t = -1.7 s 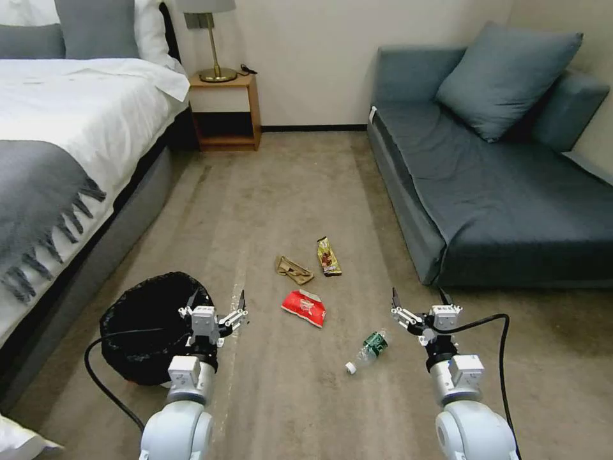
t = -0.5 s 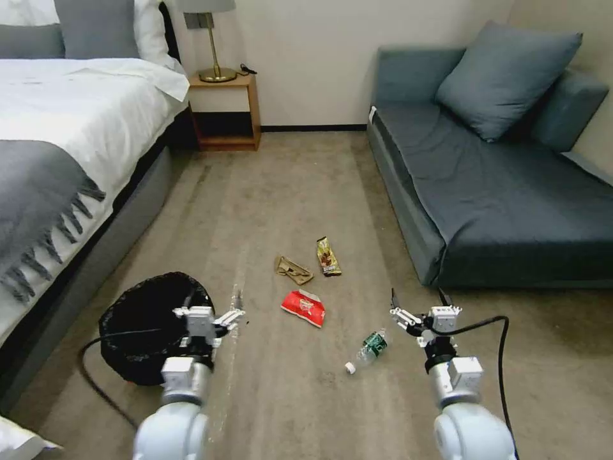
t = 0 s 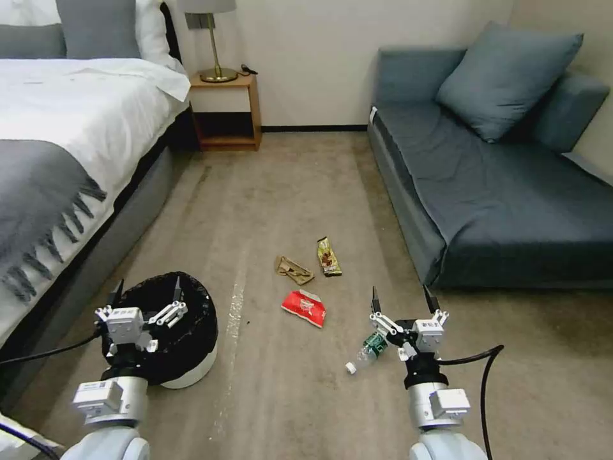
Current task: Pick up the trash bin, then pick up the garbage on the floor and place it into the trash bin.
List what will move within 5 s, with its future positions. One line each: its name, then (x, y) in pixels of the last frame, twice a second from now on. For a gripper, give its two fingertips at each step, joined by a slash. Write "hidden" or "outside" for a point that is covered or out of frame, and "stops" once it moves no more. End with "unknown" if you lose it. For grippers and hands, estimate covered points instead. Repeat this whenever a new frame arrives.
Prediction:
white trash bin with black liner: (160, 331) (160, 331) (160, 331) (160, 331) (160, 331) (161, 327) (162, 323) (163, 318) (161, 332) (165, 342) (168, 349)
clear plastic bottle with green label: (369, 351) (369, 351) (369, 351) (369, 351) (369, 351) (369, 351) (369, 351) (369, 351) (372, 367) stops
red snack wrapper: (305, 308) (305, 308) (305, 308) (305, 308) (305, 308) (305, 308) (305, 308) (305, 308) (306, 320) stops
robot's left gripper: (126, 284)/(180, 281) (121, 286)/(170, 286) (107, 295)/(149, 294) (96, 310)/(138, 309) (101, 314)/(131, 312) (118, 318)/(126, 318) (125, 303)/(127, 303) (122, 298)/(124, 298) (118, 312)/(120, 312) (123, 330)/(124, 330) (124, 329)/(126, 328)
robot's right gripper: (425, 288)/(375, 289) (425, 290)/(377, 291) (428, 289)/(381, 290) (427, 289)/(380, 289) (431, 288)/(384, 287) (431, 286)/(383, 286) (430, 290)/(383, 290) (423, 303)/(379, 307) (413, 317)/(374, 329) (388, 334)/(390, 370) (370, 346)/(386, 375)

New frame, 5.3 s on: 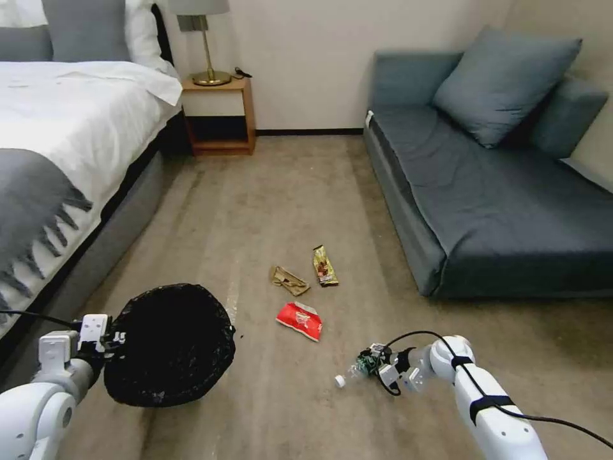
clear plastic bottle with green label: (362, 367) (354, 369) (280, 312) (227, 311) (174, 310) (167, 325) (172, 343) (174, 356) stops
red snack wrapper: (300, 321) (305, 320) (305, 320) (305, 320) (305, 320) (305, 320) (305, 320) (304, 326) (303, 358) (302, 392) (302, 397)
yellow snack wrapper: (325, 266) (329, 265) (329, 265) (329, 265) (329, 265) (329, 265) (329, 265) (329, 270) (330, 291) (331, 313) (331, 316)
brown paper wrapper: (290, 281) (295, 280) (295, 280) (295, 280) (295, 280) (295, 280) (295, 280) (294, 285) (292, 309) (289, 333) (289, 337)
robot's left gripper: (127, 326)/(128, 326) (128, 327)/(129, 327) (131, 328)/(132, 328) (136, 326)/(137, 326) (138, 324)/(139, 324) (139, 322)/(141, 322) (123, 324)/(124, 324) (121, 328)/(123, 328) (118, 326)/(120, 326) (115, 328)/(116, 328) (112, 334)/(113, 333)
robot's right gripper: (364, 352)/(376, 372) (357, 360)/(361, 369) (282, 309)/(278, 318) (183, 312)/(176, 322) (177, 306)/(158, 329) (216, 286)/(183, 325) (323, 277)/(289, 306) (343, 297)/(309, 324) (337, 303)/(306, 331) (335, 318)/(306, 346) (323, 351)/(300, 380)

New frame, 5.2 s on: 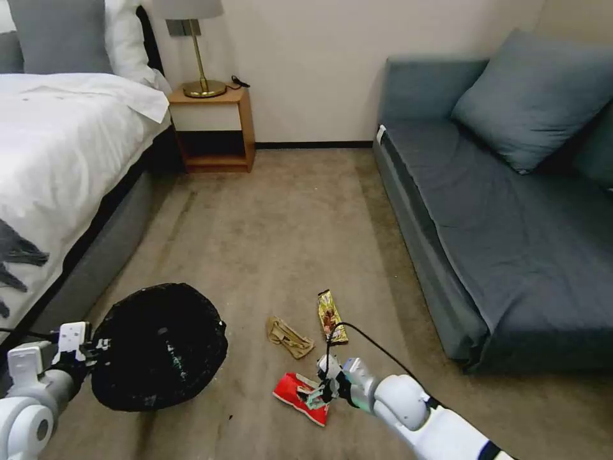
white trash bin with black liner: (159, 347) (159, 350) (161, 350) (165, 349) (170, 347) (173, 345) (171, 343) (164, 341) (159, 342) stops
red snack wrapper: (302, 399) (302, 399) (302, 392) (271, 351) (207, 311) (187, 334) (193, 353) (187, 352) (183, 353) stops
yellow snack wrapper: (331, 317) (331, 317) (331, 317) (331, 317) (331, 317) (331, 317) (332, 329) (333, 357) (334, 379) stops
brown paper wrapper: (289, 338) (289, 338) (289, 338) (289, 338) (289, 338) (289, 338) (289, 350) (287, 380) (287, 404) stops
robot's left gripper: (112, 333)/(114, 332) (112, 335)/(114, 334) (114, 333)/(116, 333) (121, 332)/(122, 332) (125, 331)/(127, 331) (130, 329)/(131, 329) (116, 331)/(117, 331) (112, 330)/(114, 330) stops
robot's right gripper: (319, 362)/(297, 392) (315, 378)/(303, 396) (310, 381)/(309, 383) (290, 326)/(290, 327) (202, 293)/(202, 294) (198, 301)/(184, 312) (263, 290)/(232, 319) (285, 299)/(252, 330) (322, 323)/(291, 346) (345, 355)/(316, 372) (342, 370)/(322, 382)

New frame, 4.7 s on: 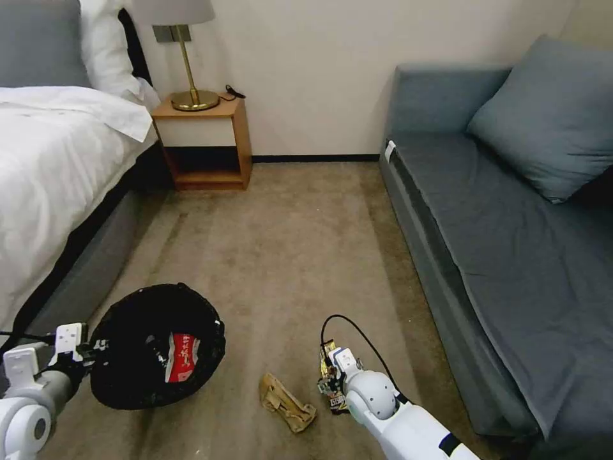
white trash bin with black liner: (158, 346) (158, 346) (159, 347) (164, 348) (168, 349) (168, 350) (154, 352) (142, 353) (137, 351) stops
clear plastic bottle with green label: (161, 356) (161, 356) (162, 357) (168, 359) (173, 360) (173, 361) (157, 363) (146, 363) (143, 362) stops
red snack wrapper: (182, 357) (182, 357) (183, 357) (188, 360) (193, 362) (192, 363) (178, 366) (167, 366) (164, 364) stops
yellow snack wrapper: (335, 379) (334, 379) (329, 363) (232, 321) (160, 294) (178, 329) (176, 350) (166, 349) (162, 347) stops
brown paper wrapper: (287, 403) (287, 403) (287, 403) (287, 403) (287, 403) (287, 403) (287, 403) (287, 403) (287, 403) (287, 403) (284, 386)
robot's left gripper: (110, 333)/(112, 333) (110, 333)/(112, 333) (111, 333)/(112, 333) (116, 336)/(117, 336) (123, 336)/(125, 336) (124, 336)/(125, 335) (104, 339)/(105, 339) (88, 344)/(89, 344) (79, 338)/(81, 338) stops
robot's right gripper: (348, 361)/(320, 378) (338, 372)/(324, 380) (331, 370)/(331, 370) (248, 287)/(248, 287) (160, 311)/(160, 312) (173, 309)/(153, 325) (241, 302)/(205, 331) (302, 342)/(274, 367) (288, 374)/(260, 393) (277, 385)/(265, 394) (271, 390)/(271, 391)

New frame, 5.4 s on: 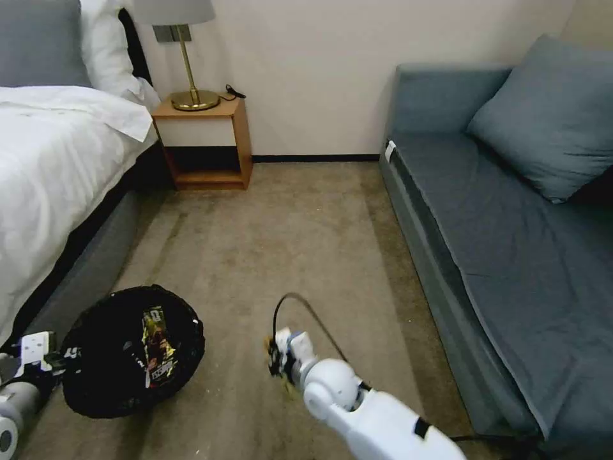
white trash bin with black liner: (134, 352) (136, 352) (137, 352) (138, 350) (142, 346) (152, 343) (159, 337) (155, 340) (147, 345) (141, 350) (141, 350)
clear plastic bottle with green label: (140, 362) (143, 362) (144, 362) (145, 361) (149, 358) (159, 355) hidden hidden hidden hidden hidden
red snack wrapper: (161, 364) (163, 364) (164, 364) (165, 363) (169, 360) (178, 357) (188, 352) hidden hidden hidden hidden
yellow snack wrapper: (159, 346) (161, 345) (162, 345) (164, 344) (168, 342) (177, 340) (184, 333) (178, 332) (169, 334) (162, 334) (162, 334)
brown paper wrapper: (282, 368) (182, 316) (157, 310) (156, 326) (159, 340) (168, 337) (175, 336) hidden hidden hidden hidden
robot's left gripper: (83, 341)/(85, 341) (88, 340)/(89, 340) (88, 340)/(90, 340) (89, 338)/(90, 337) (93, 335)/(94, 334) (104, 330)/(106, 330) (110, 329)/(112, 328) (105, 347)/(107, 346) (94, 358)/(103, 352) (70, 342)/(103, 326) (128, 298)/(179, 297)
robot's right gripper: (270, 350)/(270, 351) (173, 291)/(173, 291) (146, 295)/(139, 299) (164, 296)/(131, 316) (265, 238)/(223, 262) (387, 248)/(344, 263) (433, 279)/(388, 286) stops

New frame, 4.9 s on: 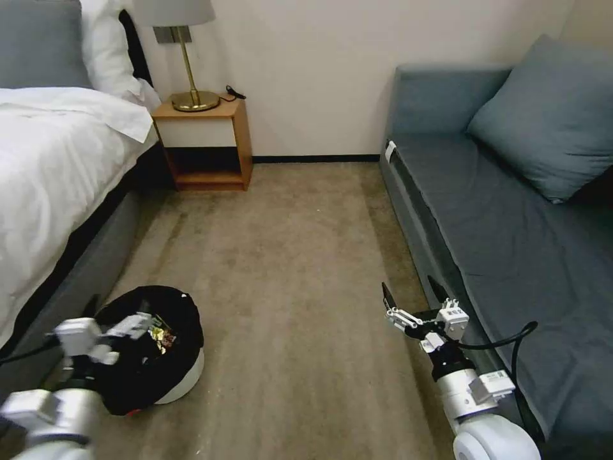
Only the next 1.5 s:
robot's left gripper: (100, 298)/(151, 292) (170, 305)/(217, 307) stops

